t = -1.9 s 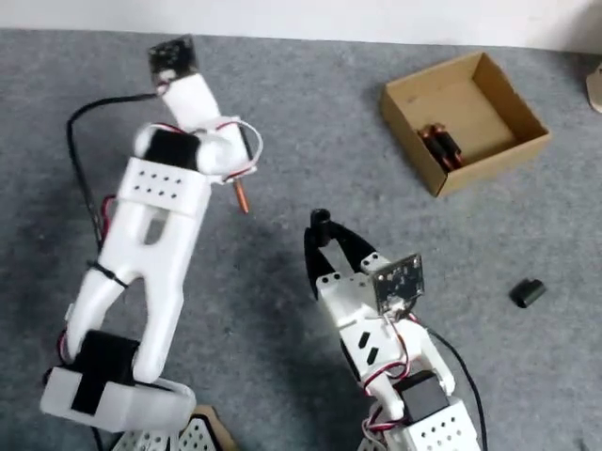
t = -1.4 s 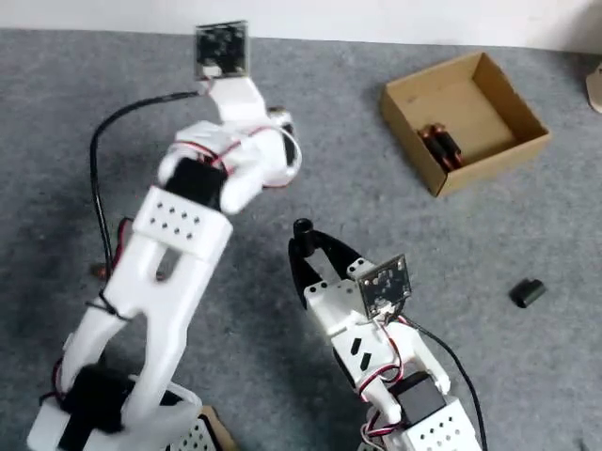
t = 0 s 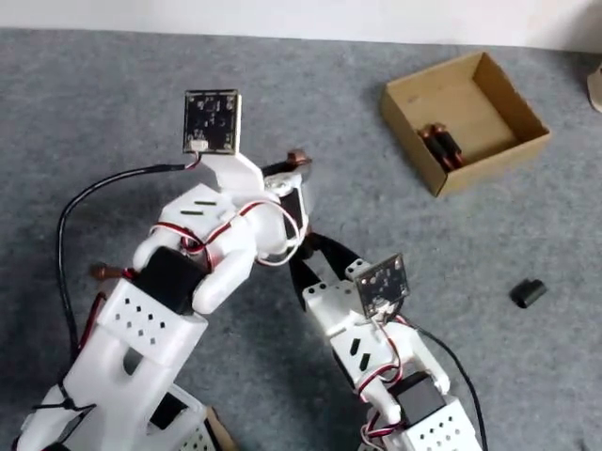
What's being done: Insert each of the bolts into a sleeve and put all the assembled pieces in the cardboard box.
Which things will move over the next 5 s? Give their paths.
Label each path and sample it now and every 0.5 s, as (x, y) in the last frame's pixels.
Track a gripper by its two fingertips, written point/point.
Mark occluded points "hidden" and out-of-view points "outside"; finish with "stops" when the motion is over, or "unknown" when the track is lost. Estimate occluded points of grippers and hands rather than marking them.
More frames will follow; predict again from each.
copper bolt: (300, 186) (299, 189) (299, 210) (311, 236) (337, 239) (366, 249) hidden hidden hidden hidden (481, 101)
black sleeve: (305, 240) (304, 240) (304, 242) (313, 242) (337, 243) (366, 252) hidden hidden hidden hidden (478, 97)
left gripper: (291, 164)/(309, 167) (289, 168)/(308, 170) (286, 194)/(308, 196) (266, 229)/(305, 233) (223, 237)/(283, 242) (201, 246)/(260, 254) (189, 259)/(245, 262) stops
right gripper: (293, 243)/(313, 236) (292, 243)/(312, 235) (292, 246)/(314, 239) (303, 244)/(326, 239) (326, 241)/(347, 236) (355, 255)/(376, 252) (393, 199)/(412, 195) (418, 160)/(437, 155) (443, 121)/(461, 117) (459, 120)/(481, 114) (479, 142)/(504, 136)

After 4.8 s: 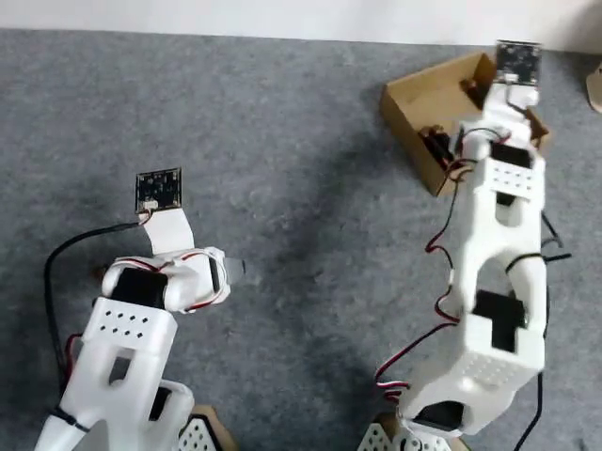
left gripper: (190, 263)/(245, 267) (180, 270)/(235, 268) (156, 286)/(210, 272) (148, 292)/(199, 276) (128, 286)/(176, 254) (121, 284)/(158, 251) (116, 284)/(141, 256) (115, 282)/(127, 262) (117, 258)/(129, 241) (105, 262)/(119, 242) (110, 274)/(125, 254)
right gripper: (468, 124)/(492, 117) (495, 177)/(521, 168) (518, 242)/(548, 223) (518, 289)/(542, 258) (518, 299)/(539, 272) (517, 300)/(539, 274) (517, 300)/(539, 274) (517, 300)/(539, 274) (520, 277)/(533, 250) (494, 265)/(504, 239) (493, 265)/(502, 239)

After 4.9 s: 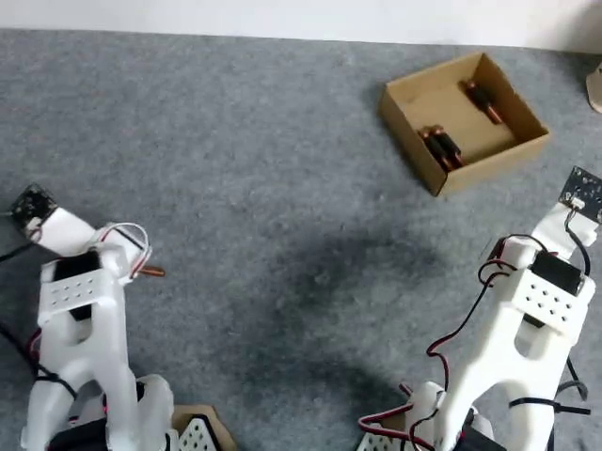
copper bolt: (131, 268) (131, 268) (120, 263) (138, 239) (153, 222) (159, 238) (160, 241) (160, 241) (160, 241) (179, 242) (190, 247)
left gripper: (110, 274)/(126, 253) (111, 272)/(119, 259) (103, 259)/(113, 249) (121, 229)/(133, 219) (136, 207)/(150, 198) (143, 222)/(157, 213) (144, 225)/(158, 216) (144, 225)/(158, 216) (144, 225)/(158, 216) (164, 224)/(179, 216) (176, 228)/(191, 221)
right gripper: (493, 265)/(502, 239) (493, 265)/(502, 239) (493, 265)/(502, 239) (447, 246)/(447, 211) (424, 236)/(418, 196) (490, 266)/(498, 232) (536, 298)/(549, 268) (529, 303)/(543, 272) (530, 297)/(546, 279) (526, 295)/(540, 278) (477, 253)/(491, 238)

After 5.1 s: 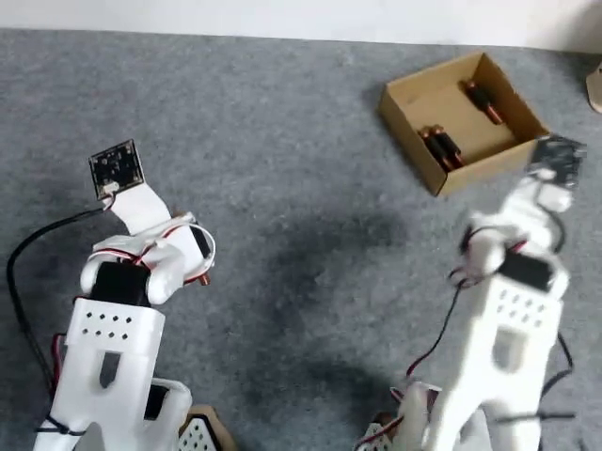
copper bolt: (192, 248) (213, 197) (248, 181) (274, 177) (288, 189) (299, 204) (306, 225) (320, 243) (355, 251) (370, 252) hidden
black sleeve: hidden (394, 239) (360, 252) (334, 256) (322, 247) (311, 240) (312, 240) (321, 245) (354, 253) (370, 255) hidden
left gripper: (178, 229)/(193, 222) (200, 184)/(218, 180) (239, 169)/(257, 165) (266, 165)/(285, 160) (278, 178)/(298, 174) (289, 193)/(309, 190) (290, 218)/(319, 218) (251, 232)/(319, 239) (221, 253)/(288, 248) (214, 258)/(248, 256) (213, 253)/(224, 255)
right gripper: (466, 242)/(479, 227) (385, 232)/(405, 229) (350, 244)/(371, 240) (324, 249)/(344, 244) (311, 240)/(331, 235) (301, 234)/(320, 229) (301, 236)/(322, 232) (309, 240)/(332, 235) (343, 246)/(365, 242) (358, 248)/(380, 244) (382, 214)/(403, 211)

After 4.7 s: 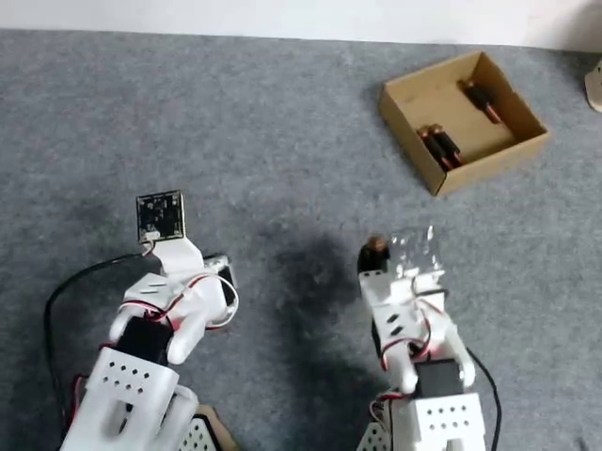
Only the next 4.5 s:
copper bolt: (375, 254) hidden hidden hidden hidden hidden hidden (466, 124) (454, 130) (451, 132)
black sleeve: (374, 256) hidden hidden hidden hidden hidden hidden (461, 116) (449, 123) (447, 125)
left gripper: (214, 256)/(226, 256) (212, 251)/(222, 254) (209, 246)/(219, 251) (209, 246)/(219, 251) (209, 246)/(219, 251) (205, 258)/(216, 262) (201, 270)/(212, 273) (183, 282)/(195, 283) (176, 302)/(187, 304) (163, 317)/(174, 319)
right gripper: (363, 250)/(385, 247) (395, 191)/(416, 187) (427, 132)/(447, 126) (436, 122)/(456, 114) (444, 112)/(466, 102) (441, 170)/(455, 154) (438, 227)/(445, 206) (428, 272)/(441, 261) (407, 296)/(423, 291) (392, 314)/(407, 311)

